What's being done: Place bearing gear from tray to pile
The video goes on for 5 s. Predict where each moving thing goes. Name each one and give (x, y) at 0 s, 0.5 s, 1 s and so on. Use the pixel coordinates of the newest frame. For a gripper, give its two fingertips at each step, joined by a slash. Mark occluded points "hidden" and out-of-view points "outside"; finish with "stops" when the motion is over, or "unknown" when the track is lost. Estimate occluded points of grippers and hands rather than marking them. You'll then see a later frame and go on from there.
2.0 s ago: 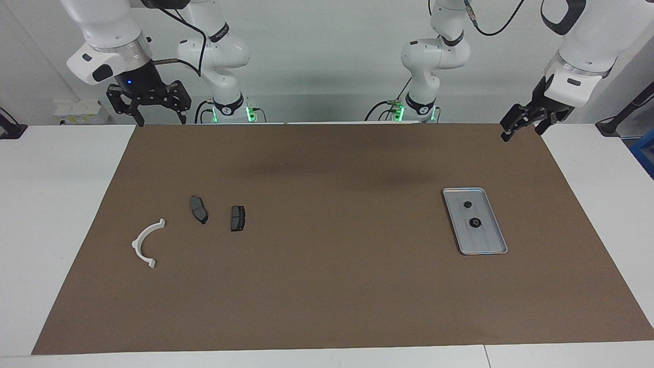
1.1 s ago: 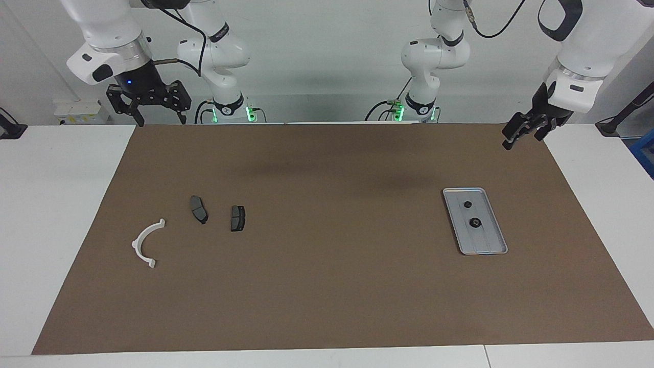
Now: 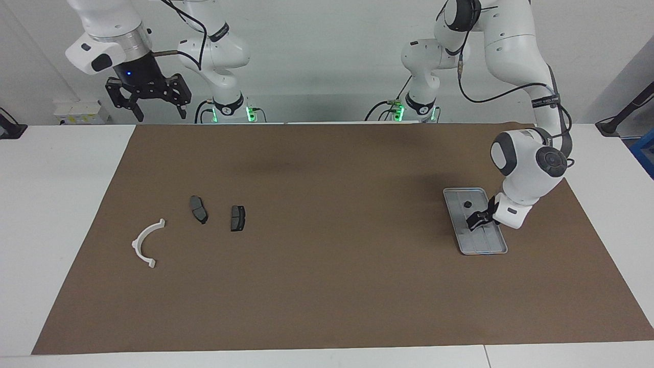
large black bearing gear: (475, 222) (475, 222) (475, 222) (464, 222) (400, 227) (365, 242) stops
robot's left gripper: (473, 229)/(496, 222) (466, 223)/(485, 217) (470, 227)/(482, 223) (464, 225)/(473, 222) (403, 230)/(412, 225) (366, 246)/(374, 241) (361, 250)/(374, 241) (421, 246)/(442, 230) (483, 213)/(506, 205) (465, 207)/(477, 204) (461, 202)/(474, 199)
robot's right gripper: (143, 119)/(182, 116) (143, 119)/(182, 116) (150, 127)/(188, 127) (195, 179)/(228, 179) (210, 213)/(240, 216) (212, 213)/(242, 216) (217, 211)/(247, 215) (244, 205)/(273, 212) (306, 205)/(332, 216) (329, 223)/(356, 233) (345, 229)/(371, 238)

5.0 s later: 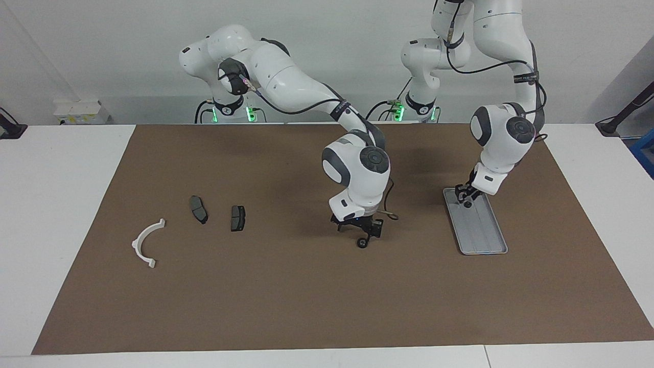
large black bearing gear: (362, 243) (362, 243) (362, 243) (362, 243) (361, 243) (358, 242) (355, 241) (278, 235) (209, 252) (189, 262) (190, 263)
small black bearing gear: (467, 204) (467, 204) (467, 204) (471, 203) (478, 198) (481, 194) (482, 191) (462, 192) (414, 202) (373, 221) (359, 228)
robot's left gripper: (461, 202)/(473, 199) (463, 204)/(475, 201) (463, 207)/(475, 204) (467, 206)/(473, 205) (482, 199)/(488, 197) (481, 197)/(487, 194) (481, 192)/(488, 189) (468, 193)/(474, 190) (412, 203)/(418, 200) (362, 228)/(367, 225) (360, 233)/(365, 229)
robot's right gripper: (344, 230)/(370, 238) (348, 231)/(376, 239) (349, 232)/(375, 240) (349, 235)/(371, 241) (351, 239)/(368, 244) (354, 241)/(365, 244) (344, 239)/(354, 242) (275, 227)/(288, 228) (191, 255)/(205, 252) (182, 262)/(195, 259) (184, 264)/(196, 261)

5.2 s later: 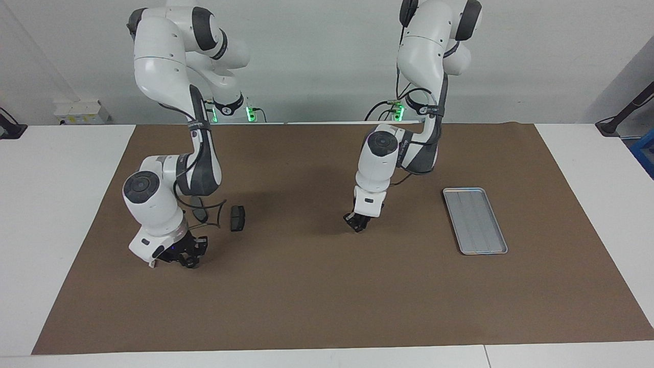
small black bearing gear: (358, 227) (358, 227) (358, 227) (358, 227) (358, 227) (358, 227) (358, 227) (348, 230) (279, 249) (236, 267) (226, 268)
robot's left gripper: (358, 232)/(363, 228) (360, 235)/(375, 226) (461, 215)/(482, 201) (504, 181)/(530, 173) (510, 165)/(537, 158) (505, 166)/(532, 159) (504, 161)/(531, 155) (505, 152)/(532, 146) (505, 154)/(532, 148) (505, 152)/(536, 146) (492, 146)/(526, 142)
robot's right gripper: (184, 264)/(196, 261) (177, 263)/(208, 256) (250, 231)/(281, 233) (331, 211)/(359, 218) (343, 223)/(370, 229) (345, 225)/(370, 231) (349, 227)/(364, 231) (351, 230)/(358, 231) (268, 250)/(276, 251) (231, 271)/(239, 270) (219, 270)/(227, 269)

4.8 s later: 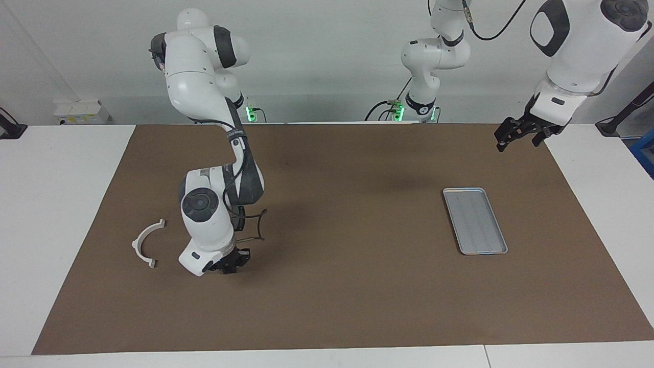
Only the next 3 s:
robot's left gripper: (494, 147)/(529, 142) (480, 146)/(515, 143) (481, 146)/(515, 143) stops
robot's right gripper: (220, 271)/(228, 270) (212, 270)/(234, 266) (204, 267)/(236, 263) (191, 261)/(224, 258) (175, 222)/(211, 219) (166, 140)/(203, 139) (164, 122)/(202, 121)

